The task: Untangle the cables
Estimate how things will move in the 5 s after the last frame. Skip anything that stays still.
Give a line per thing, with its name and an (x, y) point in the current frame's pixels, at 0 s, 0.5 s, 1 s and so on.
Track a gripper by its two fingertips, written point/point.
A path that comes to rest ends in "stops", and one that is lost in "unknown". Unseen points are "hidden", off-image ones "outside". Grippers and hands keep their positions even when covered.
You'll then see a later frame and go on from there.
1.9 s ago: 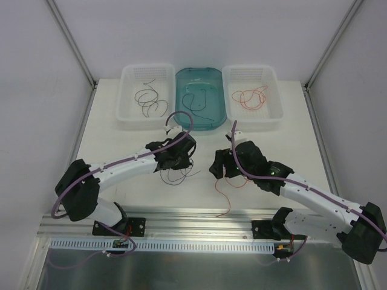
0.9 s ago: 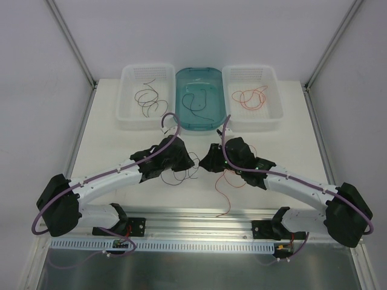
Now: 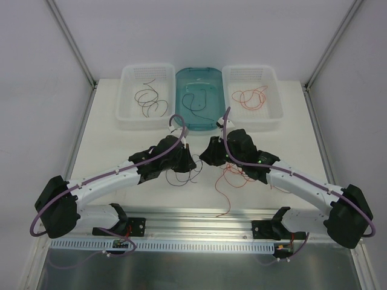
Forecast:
robot's left gripper: (196, 165)/(196, 165) (196, 166)/(196, 166) (195, 165)/(195, 165) (196, 164)/(196, 164) (196, 161)/(196, 162) (182, 169)/(182, 169) (190, 168)/(191, 168) (191, 168)/(192, 168) (193, 166)/(194, 166) (182, 171)/(183, 171) (185, 167)/(186, 167)
robot's right gripper: (200, 156)/(203, 156) (201, 161)/(203, 160) (201, 163)/(203, 163) (201, 162)/(201, 162) (211, 160)/(211, 160) (218, 157)/(221, 156) (200, 166)/(203, 165) (200, 166)/(200, 166) (206, 162)/(206, 162) (216, 159)/(217, 159) (198, 168)/(201, 167)

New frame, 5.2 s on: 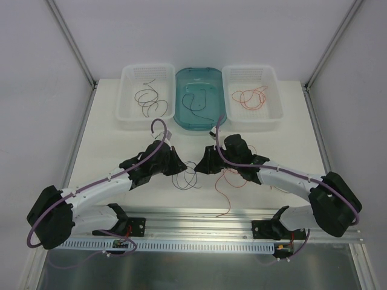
dark purple cable: (186, 175) (186, 175) (187, 173) (188, 172) (188, 172) (189, 173) (189, 174) (191, 169) (189, 170) (188, 170) (191, 141)
robot's left gripper: (186, 167)/(187, 167) (186, 166)/(187, 166) (186, 165)/(187, 165) (182, 163)/(182, 163) (181, 166)/(181, 166) (186, 167)/(186, 167) (189, 167)/(190, 167) (186, 162)/(187, 162) (179, 163)/(180, 163) (185, 165)/(186, 165) (185, 126)/(185, 126)
robot's right gripper: (195, 169)/(197, 168) (195, 169)/(196, 169) (197, 168)/(197, 168) (214, 161)/(214, 161) (204, 164)/(209, 162) (200, 167)/(204, 163) (198, 167)/(200, 165) (208, 157)/(208, 157) (214, 163)/(220, 163) (202, 164)/(209, 158) (213, 164)/(227, 154)

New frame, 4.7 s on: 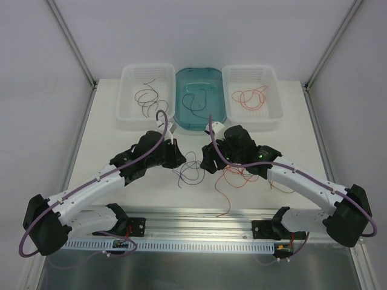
dark purple cable: (189, 170) (192, 126) (199, 53) (191, 69) (195, 107) (194, 111) (194, 111) (194, 111) (194, 110) (195, 107) (194, 103)
robot's left gripper: (185, 159)/(186, 159) (182, 99)/(183, 99) (186, 15)/(187, 15) (185, 16)/(185, 16) (193, 84)/(199, 85) (176, 94)/(197, 96) (171, 139)/(185, 139) (178, 132)/(187, 132) (183, 130)/(183, 130) (189, 110)/(189, 110) (186, 91)/(203, 90)
robot's right gripper: (201, 166)/(210, 158) (222, 158)/(239, 148) (232, 161)/(253, 153) (236, 163)/(258, 155) (238, 166)/(259, 158) (239, 167)/(260, 160) (242, 170)/(263, 163) (242, 171)/(263, 164) (243, 171)/(264, 165) (244, 171)/(265, 165) (247, 168)/(269, 166)

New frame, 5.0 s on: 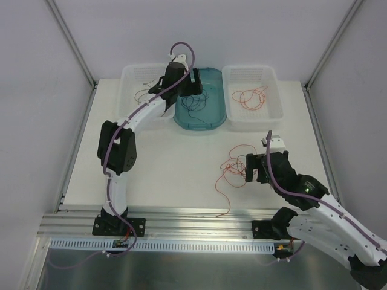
long orange cable: (238, 174) (238, 174) (238, 174) (237, 174) (234, 175) (228, 175) (210, 170) (195, 170) stops
dark brown cable: (261, 173) (261, 173) (261, 173) (260, 173) (258, 175) (255, 174) (241, 157) (266, 152) (255, 154) (241, 158) (239, 162)
robot's left gripper: (187, 88)/(203, 87) (198, 127)/(217, 130) (213, 176)/(230, 179) (220, 179)/(220, 179) (207, 177)/(208, 177) (200, 178)/(201, 178) (176, 172)/(176, 172) (151, 170)/(152, 170) (146, 170)/(161, 166) (190, 159)/(207, 166) (222, 164)/(238, 174)
robot's right gripper: (247, 168)/(269, 166) (250, 166)/(272, 168) (249, 164)/(270, 166) (239, 166)/(257, 167) (226, 166)/(233, 167) (230, 166)/(230, 166) (249, 138)/(249, 138) (292, 131)/(292, 131) (273, 131)/(273, 131) (244, 135)/(244, 135) (231, 138)/(231, 138)

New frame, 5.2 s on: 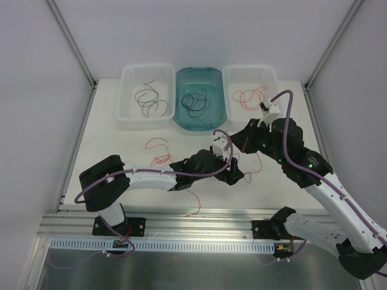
long orange cable: (197, 170) (194, 170) (191, 170) (187, 170) (186, 170) (182, 169) (188, 169) (195, 170) stops
dark brown cable: (238, 163) (226, 162) (208, 161) (196, 153) (194, 153) (192, 154) (178, 172) (160, 163) (155, 100) (147, 77) (146, 94)
robot's left gripper: (230, 165)/(244, 174) (239, 168)/(239, 168) (224, 158)/(225, 158) (207, 145)/(207, 145) (203, 149)/(203, 150) (199, 149)/(199, 149) (183, 169)/(183, 169) (166, 152)/(167, 153) (160, 78)/(161, 78) (142, 56)/(142, 56) (143, 86)/(159, 85)
robot's right gripper: (230, 137)/(230, 137) (228, 140)/(228, 140) (236, 146)/(253, 146) (225, 166)/(238, 163) (211, 170)/(222, 164) (210, 172)/(210, 172) (237, 156)/(237, 156) (244, 163)/(246, 163) (233, 170)/(250, 169) (240, 172)/(258, 170) (240, 172)/(258, 170)

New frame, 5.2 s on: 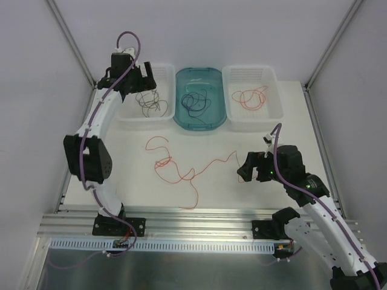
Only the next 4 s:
dark brown cable: (148, 100) (149, 103) (150, 107) (146, 89) (147, 96) (149, 105) (149, 104) stops
robot's left gripper: (137, 88)/(156, 84) (149, 144)/(167, 140) (148, 116)/(159, 113) (130, 33)/(146, 31) (137, 87)/(156, 88) (126, 102)/(147, 104) (126, 108)/(146, 108) (127, 114)/(148, 114) (124, 114)/(145, 114)
robot's right gripper: (238, 171)/(256, 169) (216, 177)/(234, 170) (207, 180)/(225, 172) (210, 178)/(228, 169) (194, 157)/(210, 146) (162, 117)/(175, 110) (151, 116)/(163, 112) (145, 117)/(156, 111) (147, 118)/(150, 117)

